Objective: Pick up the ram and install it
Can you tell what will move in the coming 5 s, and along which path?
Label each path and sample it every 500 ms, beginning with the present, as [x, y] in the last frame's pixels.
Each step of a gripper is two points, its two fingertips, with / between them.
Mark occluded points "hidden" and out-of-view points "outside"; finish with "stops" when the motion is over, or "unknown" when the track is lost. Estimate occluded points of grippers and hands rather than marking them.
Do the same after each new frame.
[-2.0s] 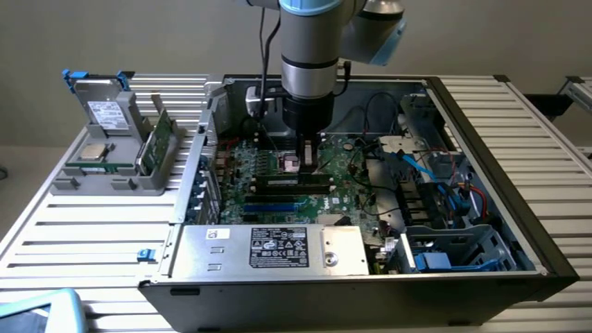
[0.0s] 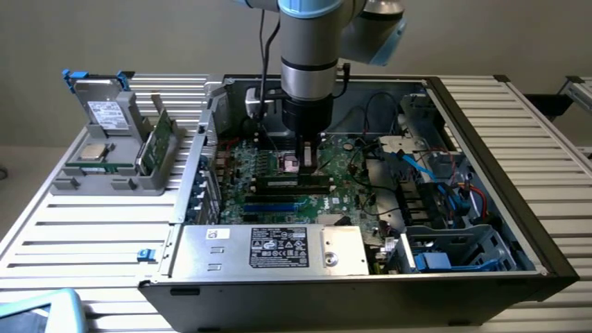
gripper: [304, 178]/[304, 179] [304, 179]/[304, 180] [304, 179]/[304, 181] [304, 180]/[304, 181] [304, 181]/[304, 182] [304, 181]/[304, 182] [303, 181]/[304, 183] [304, 179]/[304, 183] [308, 172]/[308, 176] [313, 167]/[313, 171] [313, 167]/[313, 171]

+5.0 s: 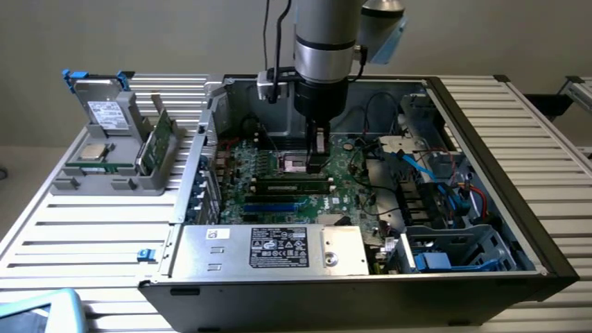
gripper: [313, 167]/[313, 171] [313, 167]/[313, 171] [313, 167]/[313, 171] [313, 169]/[313, 169] [318, 170]/[318, 170] [318, 173]/[318, 174] [317, 177]/[317, 177] stops

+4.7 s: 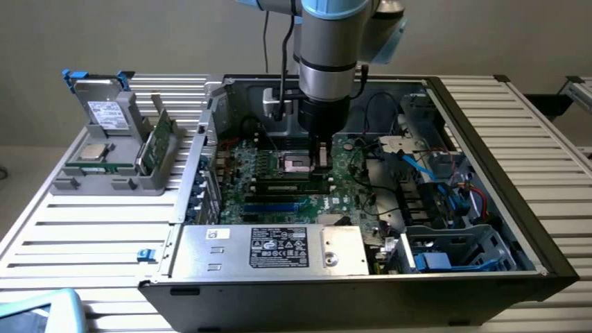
gripper: [316, 179]/[316, 179] [316, 179]/[316, 180] [315, 181]/[315, 181] [315, 180]/[315, 180] [306, 177]/[306, 178] [295, 178]/[295, 178] [289, 179]/[289, 180] [285, 181]/[285, 181] [286, 182]/[286, 182] [286, 180]/[286, 180] [291, 171]/[291, 171]

